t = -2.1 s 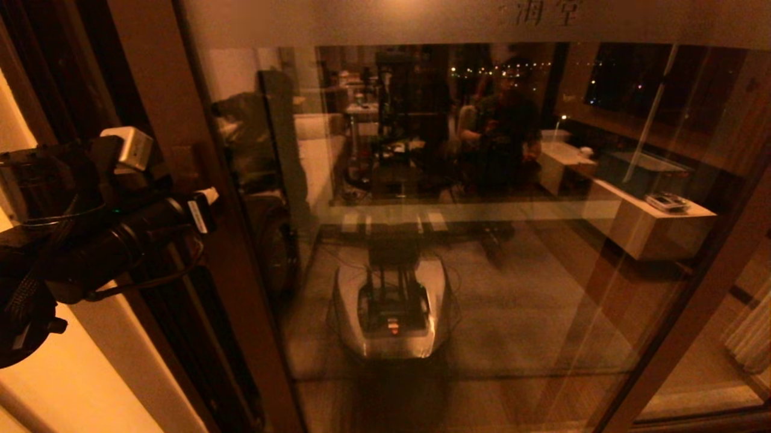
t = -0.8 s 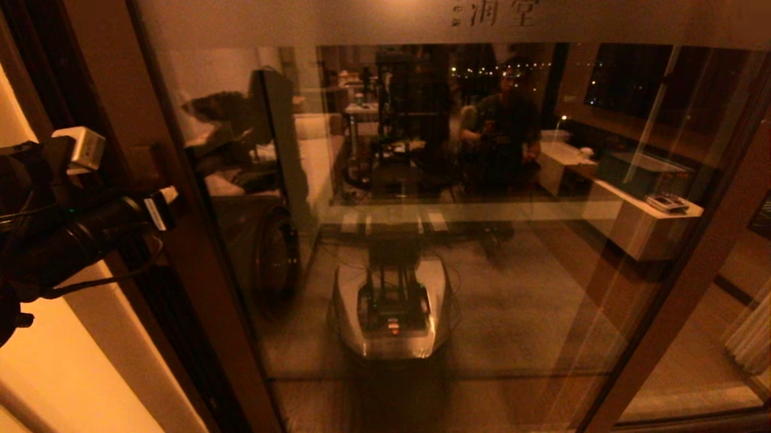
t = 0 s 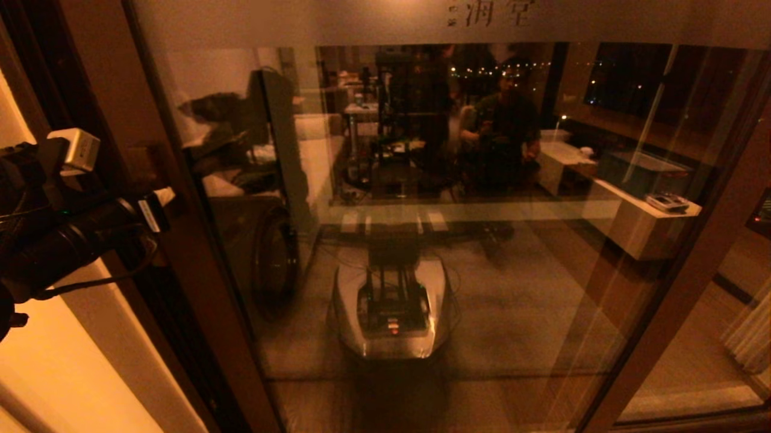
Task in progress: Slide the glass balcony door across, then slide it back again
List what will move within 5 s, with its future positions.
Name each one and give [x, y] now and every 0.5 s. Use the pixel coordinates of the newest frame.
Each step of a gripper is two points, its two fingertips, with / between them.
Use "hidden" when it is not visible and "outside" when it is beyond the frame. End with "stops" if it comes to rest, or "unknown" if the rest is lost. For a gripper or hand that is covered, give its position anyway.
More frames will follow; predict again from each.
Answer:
sliding glass door: [441, 204] [429, 204] [412, 204] [410, 204] [409, 204] [407, 204] [401, 204] [396, 204] stops
left gripper: [172, 191]/[169, 196] [158, 193]/[155, 197] [145, 196]/[141, 201] [139, 197]/[135, 202] [134, 197]/[131, 202] [133, 198]/[130, 203] [126, 198]/[122, 203] [116, 197]/[113, 202] [105, 195]/[103, 200] [73, 213]/[71, 217] [37, 233]/[36, 238]

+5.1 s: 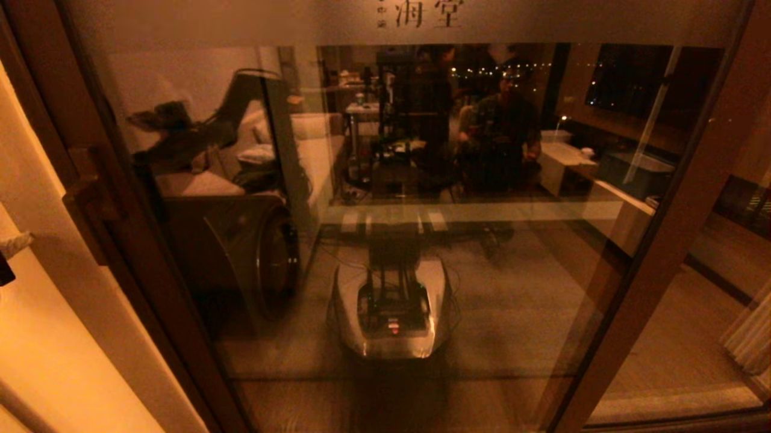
left gripper: [33, 236]/[31, 241] [57, 255]/[55, 260] [77, 260]/[76, 264] [88, 257]/[87, 262] [90, 251]/[89, 255] [106, 253]/[105, 258] [112, 248]/[111, 253] [114, 239]/[113, 244] [120, 231]/[119, 237] [114, 219]/[112, 223] [117, 221]/[116, 225]

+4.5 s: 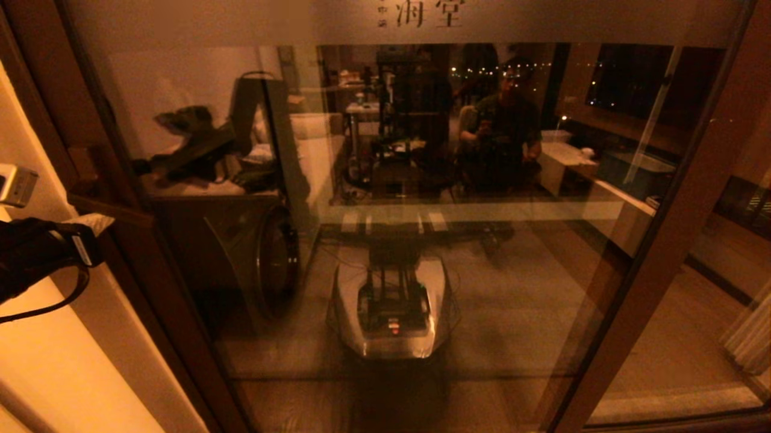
left gripper: [113, 218]/[112, 223] [117, 221]/[116, 226] [121, 224]/[121, 229] [101, 203]/[101, 209] [65, 165]/[65, 171] [77, 160]/[77, 166] [106, 168]/[106, 174] [130, 176]/[130, 182] [135, 188]/[135, 194] [146, 214]/[146, 220] [143, 220]/[143, 225]

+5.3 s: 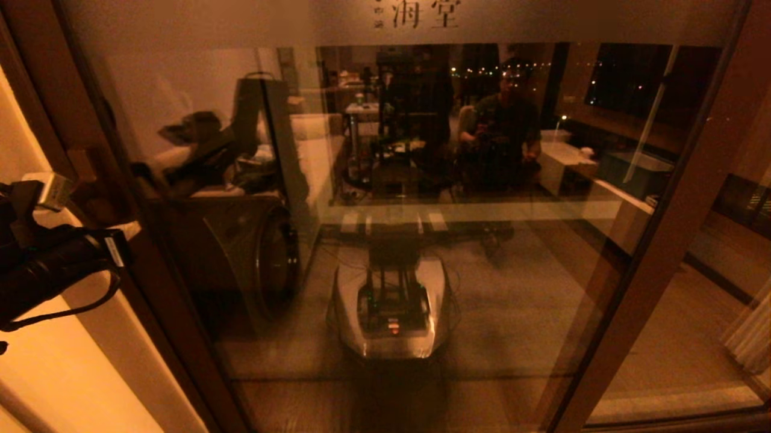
left gripper: [137, 225]/[136, 230] [124, 223]/[123, 227] [103, 227]/[102, 232] [82, 231]/[82, 236] [64, 231]/[64, 237] [63, 207]/[63, 213] [69, 202]/[69, 207] [75, 198]/[75, 203] [82, 194]/[82, 198] stops

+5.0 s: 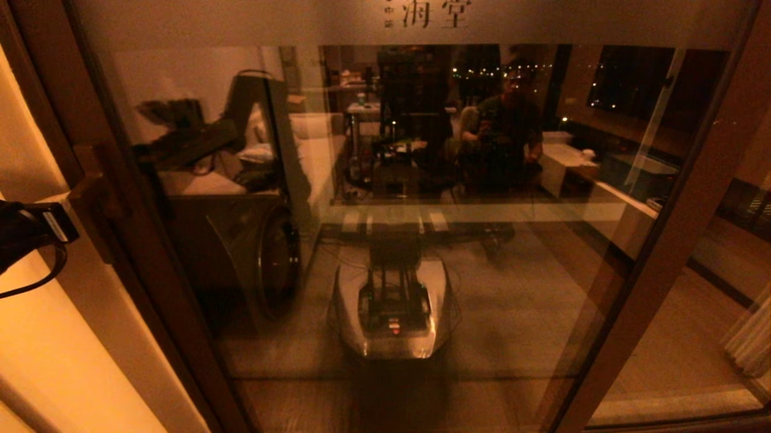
sliding glass door: [398, 204] [399, 204] [405, 204] [435, 204] [478, 204] [501, 204] [507, 204] [507, 204] [507, 204] [510, 204] [516, 204]
left gripper: [84, 194]/[84, 198] [86, 194]/[86, 198] [91, 194]/[91, 199] [115, 196]/[115, 202] [128, 191]/[128, 197] [147, 192]/[147, 198] [175, 194]/[175, 200] [198, 192]/[198, 198] [213, 190]/[213, 196] [217, 190]/[217, 196] [223, 189]/[223, 195]

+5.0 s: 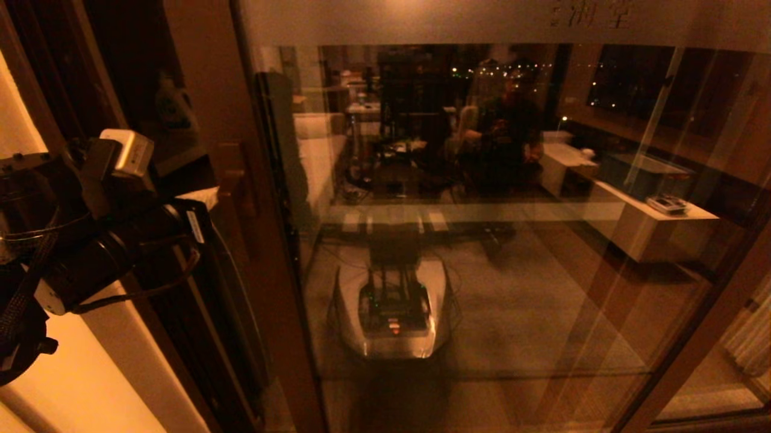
sliding glass door: [516, 204] [529, 204] [542, 204] [554, 204] [566, 204] [579, 204] [591, 204] [606, 204] [622, 204] [635, 204] [642, 204]
left gripper: [223, 189]/[223, 195] [239, 188]/[239, 194] [254, 188]/[254, 194] [270, 192]/[270, 198] [285, 192]/[285, 198] [301, 190]/[301, 196] [317, 187]/[317, 193] [335, 187]/[335, 193] [355, 188]/[355, 194] [370, 189]/[370, 195] [379, 190]/[379, 196]

